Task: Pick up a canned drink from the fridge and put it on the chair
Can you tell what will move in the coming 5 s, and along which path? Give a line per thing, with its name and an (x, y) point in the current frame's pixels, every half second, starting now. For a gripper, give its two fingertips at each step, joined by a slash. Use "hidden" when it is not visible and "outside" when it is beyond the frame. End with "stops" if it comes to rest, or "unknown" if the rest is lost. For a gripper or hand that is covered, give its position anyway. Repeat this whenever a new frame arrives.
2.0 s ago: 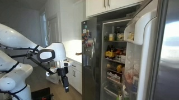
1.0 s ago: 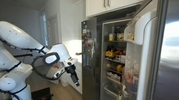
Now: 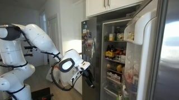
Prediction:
gripper: (94, 87)/(94, 81) (103, 86)/(101, 80) (110, 85)/(108, 80) (116, 88)/(114, 82) (120, 91)/(117, 86) (123, 93)/(121, 87) (125, 95)/(122, 89) (126, 96)/(124, 90) (127, 96)/(126, 93) (127, 96)/(126, 93) (128, 97)/(126, 91)

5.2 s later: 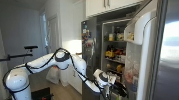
gripper: (129, 97)/(127, 90) (131, 96)/(128, 89) (132, 97)/(129, 90) (133, 96)/(131, 92) (133, 97)/(130, 91) (135, 96)/(132, 89) (136, 98)/(132, 91) (135, 99)/(133, 93) (135, 99)/(133, 93) (135, 99)/(133, 93) (133, 99)/(130, 93)

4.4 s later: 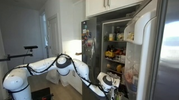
stainless steel fridge door: (152, 53) (152, 53) (152, 53) (151, 53) (150, 53) stops
gripper: (135, 99)/(133, 93) (134, 99)/(131, 93) (131, 98)/(128, 92) (130, 97)/(127, 92) (129, 97)/(127, 92) (127, 99)/(124, 93) (125, 99)/(123, 92) (119, 95)/(118, 88) (116, 90)/(116, 84) (116, 87)/(117, 82) (120, 89)/(119, 84)

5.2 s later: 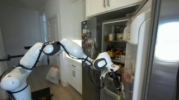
gripper: (120, 91)/(120, 85) (122, 93)/(121, 87) (125, 94)/(123, 88) (126, 96)/(124, 90) (127, 97)/(125, 90) (129, 99)/(126, 92) (129, 99)/(127, 94) (129, 99)/(127, 94) (130, 99)/(128, 93) (131, 99)/(128, 93) (133, 96)/(130, 90)

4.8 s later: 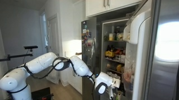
stainless steel fridge door: (149, 53) (149, 53) (150, 53) (151, 53) (151, 53) (151, 53) (151, 53) (150, 53) (149, 53) (147, 52) (144, 52)
gripper: (132, 96)/(129, 90) (134, 97)/(130, 91) (135, 98)/(132, 92) (136, 98)/(132, 91) (136, 98)/(132, 91) (136, 98)/(132, 91) (136, 98)/(132, 92) (135, 97)/(131, 92) (134, 96)/(128, 91) (129, 94)/(123, 90) (128, 96)/(122, 92)

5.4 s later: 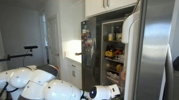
drink can: (119, 98) (111, 95) (103, 87) (96, 89) (99, 95) hidden hidden (93, 99) hidden hidden hidden
stainless steel fridge door: (143, 52) (131, 51) (123, 50) (124, 50) (129, 50) (138, 51) (148, 52) (151, 53) (150, 53) stops
gripper: (127, 95)/(120, 91) (118, 93)/(112, 89) (108, 88)/(103, 84) (98, 89)/(93, 86) (103, 99)/(98, 94) outside outside outside outside outside outside

